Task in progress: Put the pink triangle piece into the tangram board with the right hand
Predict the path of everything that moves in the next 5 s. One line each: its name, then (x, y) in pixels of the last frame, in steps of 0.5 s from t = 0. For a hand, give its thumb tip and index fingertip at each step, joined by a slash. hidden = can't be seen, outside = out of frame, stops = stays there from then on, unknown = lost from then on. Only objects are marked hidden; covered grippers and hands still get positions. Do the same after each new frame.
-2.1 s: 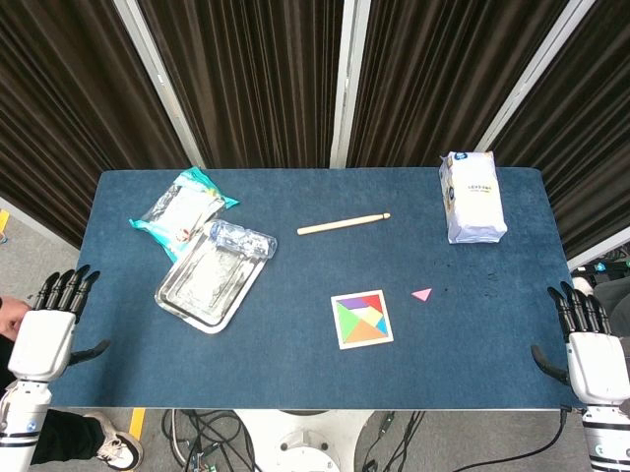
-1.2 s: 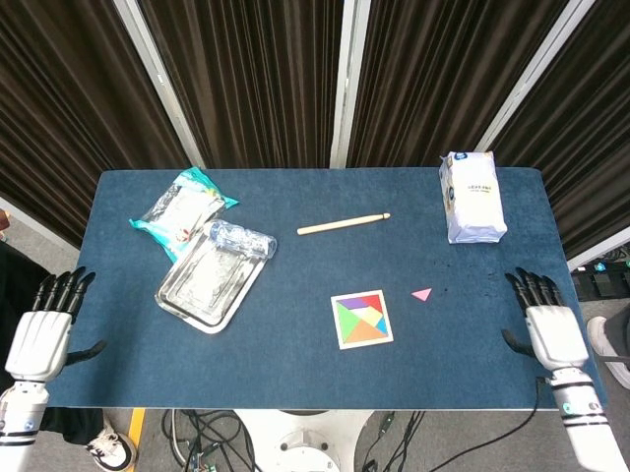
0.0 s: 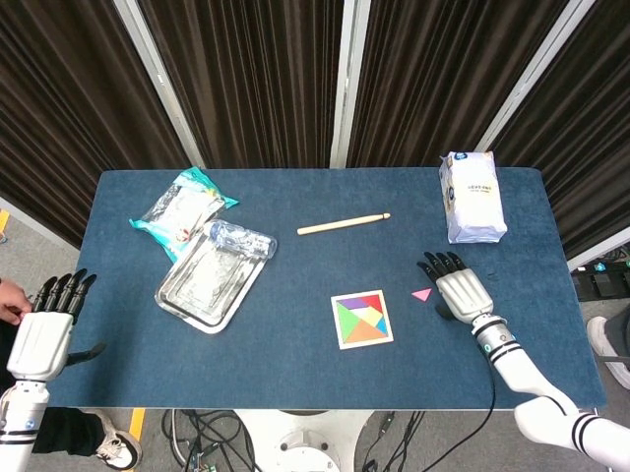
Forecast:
pink triangle piece: (422, 294) (422, 294) (422, 294) (423, 296) (425, 297) (417, 297) (392, 301) (370, 308) (360, 311) stops
left robot hand: (104, 345)/(94, 276) (103, 345)/(93, 276) (103, 345)/(93, 277) (102, 346)/(93, 277) (103, 346)/(93, 277) (102, 346)/(92, 277) (97, 346)/(86, 277) (93, 347)/(79, 277) stops
right robot hand: (438, 307)/(418, 264) (432, 304)/(417, 276) (429, 303)/(419, 285) (429, 302)/(421, 290) (430, 303)/(424, 291) (423, 303)/(416, 291) (399, 307)/(392, 294) (376, 313)/(369, 301) (366, 317)/(358, 304) (364, 316)/(358, 304) (366, 316)/(356, 298)
bystander's hand: (18, 322)/(30, 315) (9, 260)/(21, 254) (13, 264)/(26, 260) (18, 312)/(29, 306) (15, 302)/(26, 295) (14, 266)/(25, 260) (14, 266)/(26, 261) (11, 304)/(22, 299) (11, 298)/(21, 292) (13, 266)/(23, 263) (8, 282)/(17, 281)

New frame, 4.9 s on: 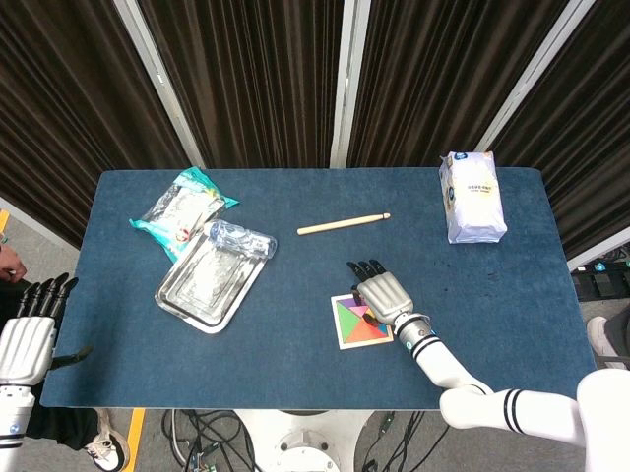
right robot hand: (365, 316)/(358, 303) (367, 316)/(346, 279) (363, 312)/(342, 271) (373, 309)/(354, 291) (375, 311)/(359, 305) (374, 310)/(364, 309) (374, 310)/(365, 311) (373, 308)/(361, 306) stops
bystander's hand: (9, 278)/(19, 278) (3, 296)/(12, 294) (14, 265)/(25, 264) (16, 267)/(27, 265) (13, 296)/(22, 293) (10, 293)/(20, 291) (19, 259)/(30, 257) (17, 289)/(28, 287) (6, 323)/(17, 314) (21, 274)/(30, 271) (19, 269)/(30, 265)

